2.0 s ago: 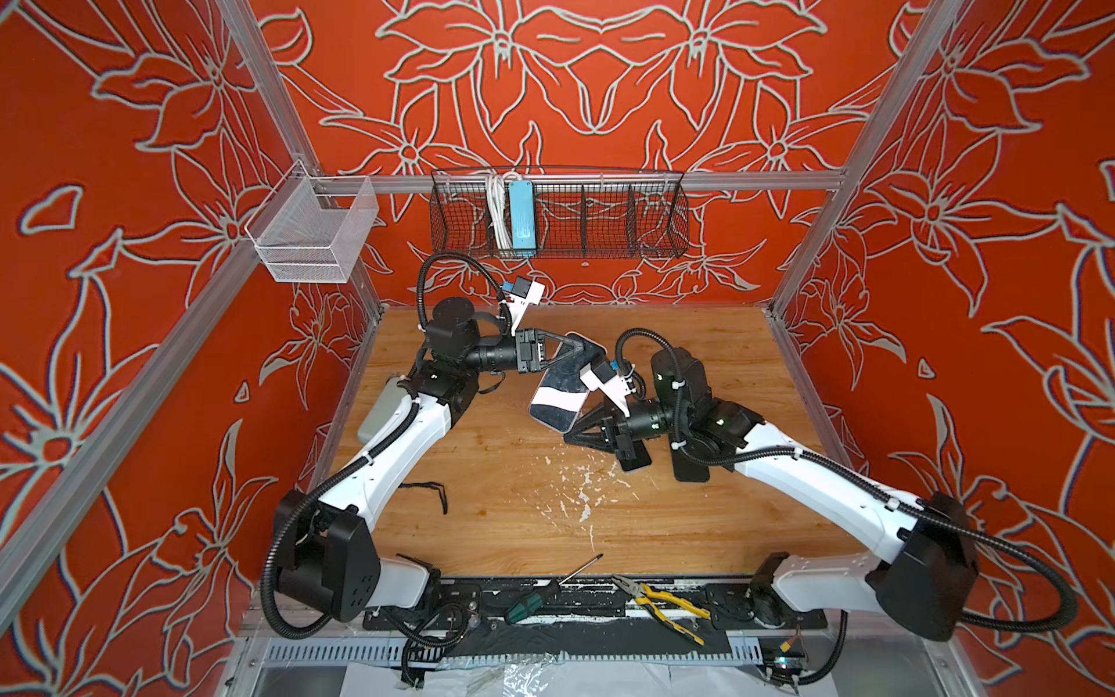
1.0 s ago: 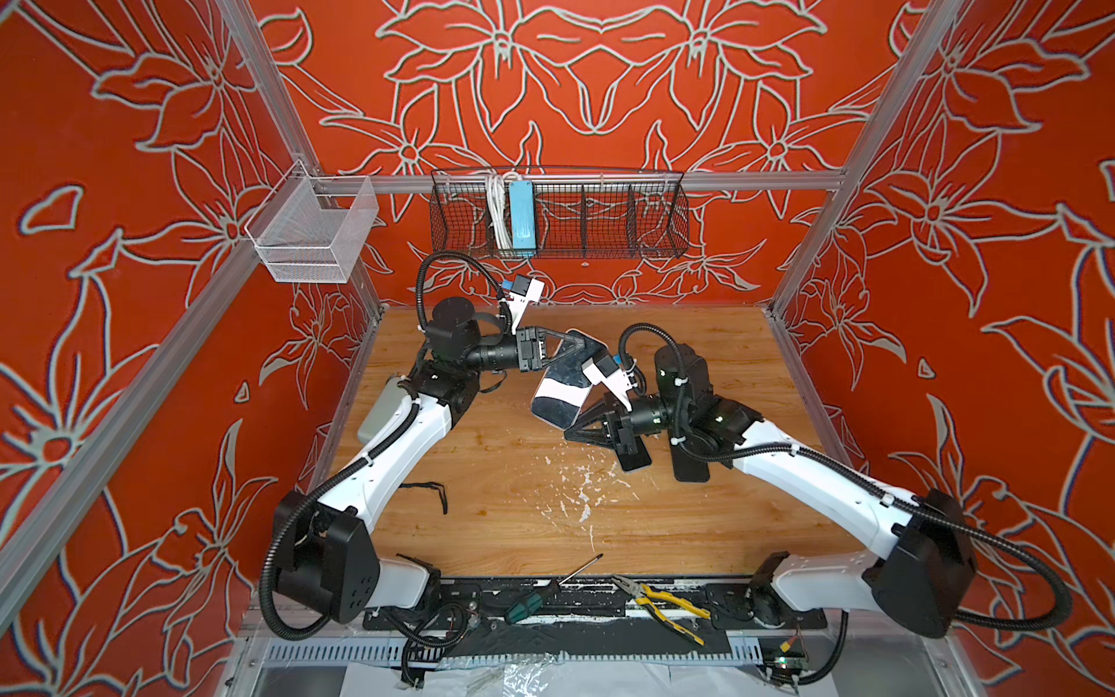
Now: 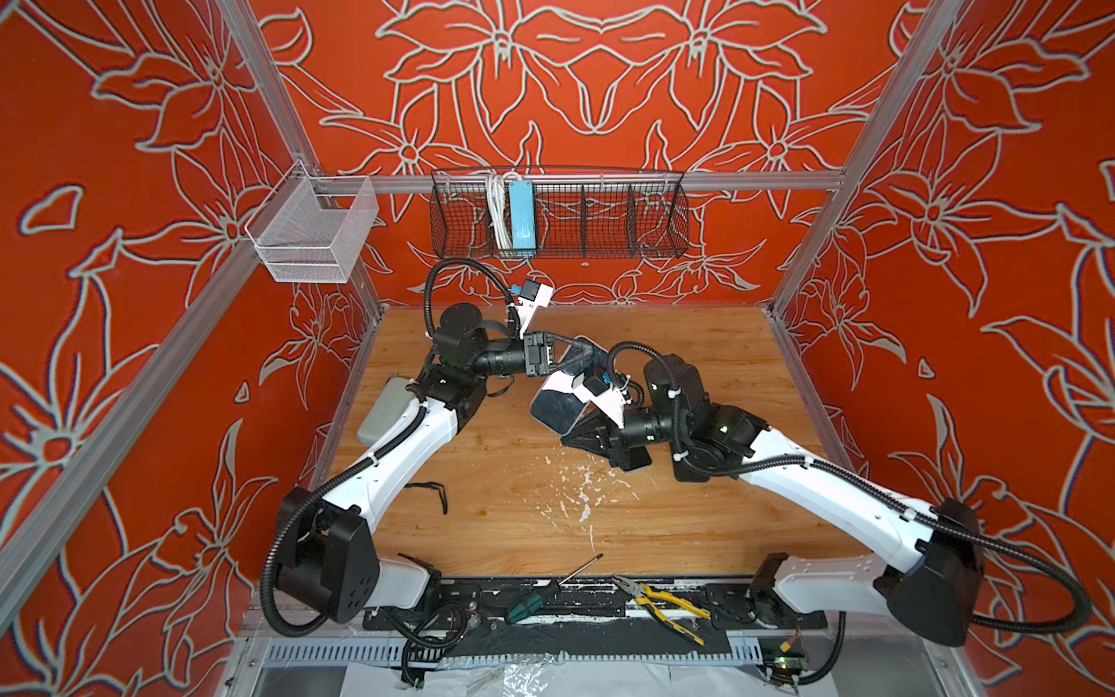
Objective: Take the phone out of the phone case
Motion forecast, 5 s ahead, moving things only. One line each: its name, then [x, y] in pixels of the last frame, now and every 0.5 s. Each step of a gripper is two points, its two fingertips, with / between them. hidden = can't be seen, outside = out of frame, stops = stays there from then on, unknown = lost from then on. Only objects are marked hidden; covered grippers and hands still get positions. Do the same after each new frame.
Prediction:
black smartphone: [570, 387] [576, 378] [560, 379] [540, 383] [533, 384] [540, 381] [542, 378] [542, 377] [549, 382] [554, 380] [559, 376]
pink phone case: [570, 387] [576, 378] [560, 379] [540, 383] [533, 384] [540, 381] [542, 378] [542, 378] [549, 383] [554, 382] [559, 378]
robot's left gripper: [591, 351]/[592, 351] [592, 344]/[593, 344] [530, 338]/[531, 336] [506, 353]/[506, 350] [520, 357]/[520, 354] [528, 355]/[528, 353] [529, 353]/[529, 351] [529, 351]/[528, 349] [535, 354]/[535, 352] [542, 351]/[542, 349] [548, 345]/[548, 343]
robot's right gripper: [561, 440]/[561, 438] [569, 433]/[571, 426] [592, 421]/[595, 404] [583, 408]/[585, 406] [562, 415]/[565, 414] [554, 417]/[560, 416] [553, 416]/[560, 415] [554, 413]/[559, 412] [564, 401]/[567, 401] stops

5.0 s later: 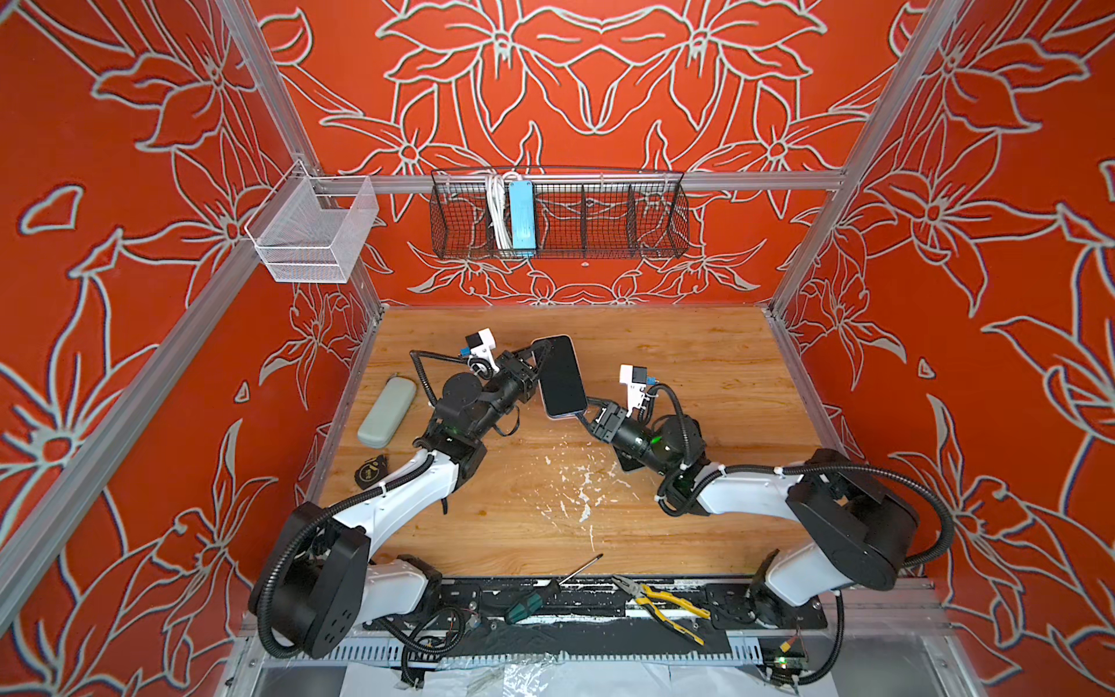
robot's left gripper: [548, 345]/[548, 343] [549, 347]/[549, 345] [547, 355]/[549, 348] [539, 371]/[542, 355] [530, 403]/[533, 375] [553, 423]/[561, 391] [560, 409]/[562, 377] [560, 408]/[563, 376] [560, 405]/[565, 381] [554, 399]/[559, 379] [553, 394]/[556, 385]

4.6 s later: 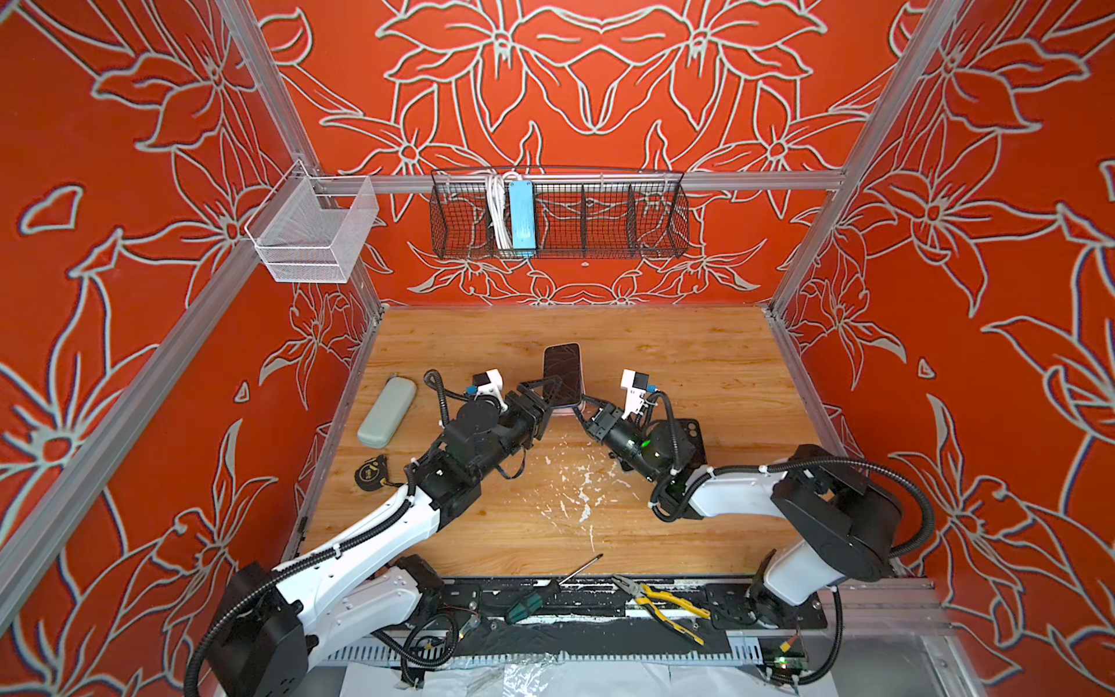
black smartphone: [563, 375] [563, 375] [564, 371] [564, 371] [568, 375] [543, 383] [529, 387] stops
pink phone case: [563, 378] [563, 378] [564, 375] [564, 376] [564, 380] [590, 374] [664, 379] [715, 415] [727, 432] [727, 444] [728, 451]
robot's left gripper: [553, 399]/[558, 379] [554, 394]/[556, 386] [560, 385]/[560, 384] [561, 387]/[562, 385] [563, 393]/[564, 392] [530, 403]/[530, 402] [521, 405]/[522, 403] [517, 407]/[517, 406] [517, 404]/[518, 403] stops
robot's right gripper: [568, 395]/[568, 395] [568, 395]/[568, 396] [569, 393]/[569, 394] [567, 397]/[568, 397] [564, 400]/[566, 400] [594, 386]/[596, 386] [672, 395]/[674, 396] [724, 431]/[726, 433] [734, 444]/[737, 445] [735, 454]/[738, 456] [741, 453]/[750, 459]

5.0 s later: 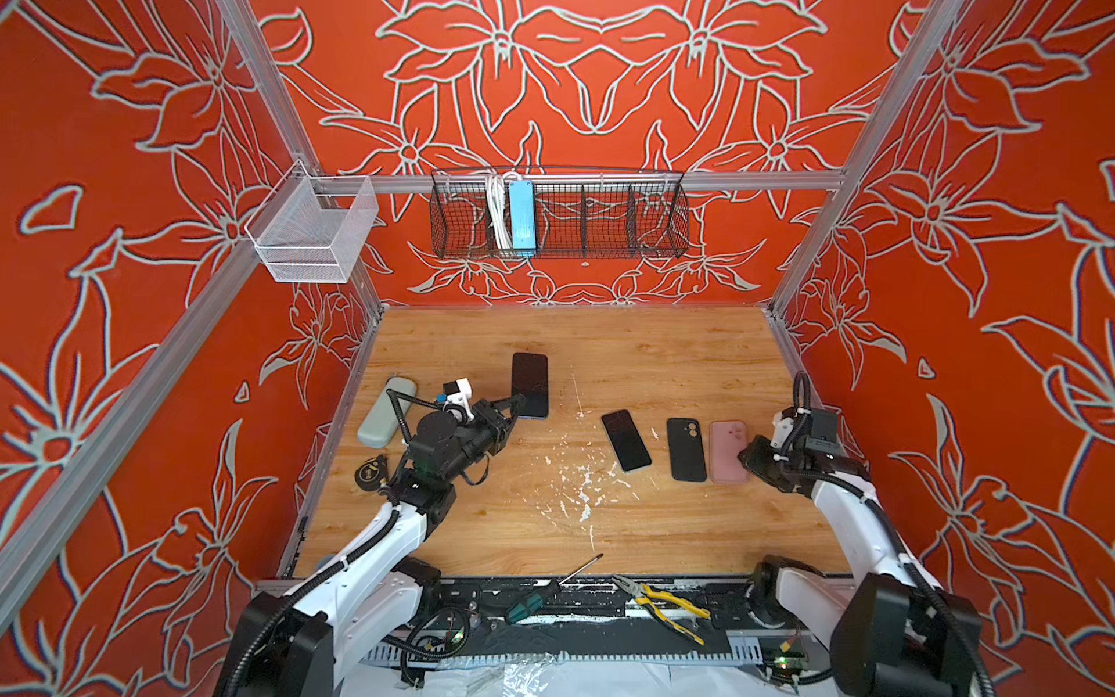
black smartphone: [530, 385] [531, 389] [546, 406] [560, 423] [568, 434] [571, 439] stops
robot's left gripper: [523, 400]/[523, 399] [524, 403]/[524, 402] [542, 436]/[543, 435] [557, 445]/[558, 444] [562, 447]/[563, 445] [566, 450]/[567, 449] [566, 451]/[568, 449] [567, 450]/[568, 449] [570, 451]/[572, 449] [569, 456]/[573, 452] [567, 462]/[573, 454]
robot's right gripper: [741, 453]/[750, 459] [744, 451]/[757, 459] [734, 439]/[757, 454] [723, 439]/[750, 454] stops

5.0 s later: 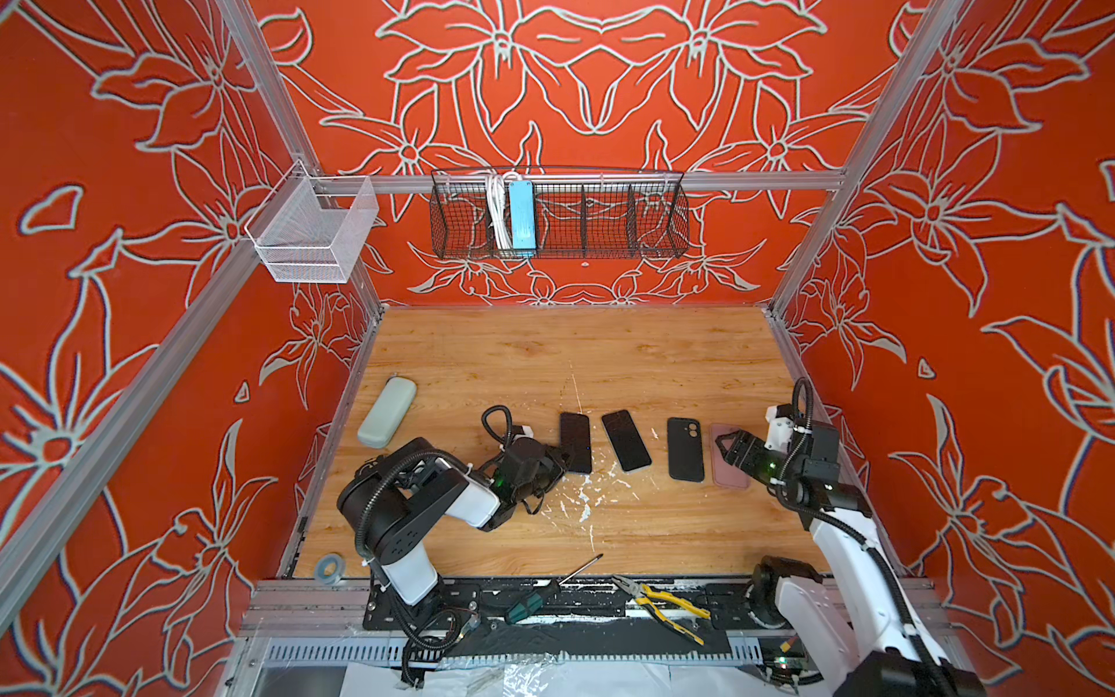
robot's left gripper: [567, 462]/[573, 454] [568, 463]/[576, 454] [566, 465]/[576, 453] [562, 468]/[575, 453] [550, 443]/[578, 423] [495, 417]/[524, 397] [468, 404]/[503, 389] [426, 412]/[470, 401] stops
robot's right gripper: [718, 438]/[743, 452] [718, 438]/[743, 452] [718, 437]/[743, 451] [718, 437]/[742, 451] [718, 433]/[743, 446] [718, 413]/[743, 425] [700, 397]/[739, 405] [713, 383]/[755, 390] [702, 392]/[744, 391] [700, 391]/[742, 388] [698, 409]/[740, 406]

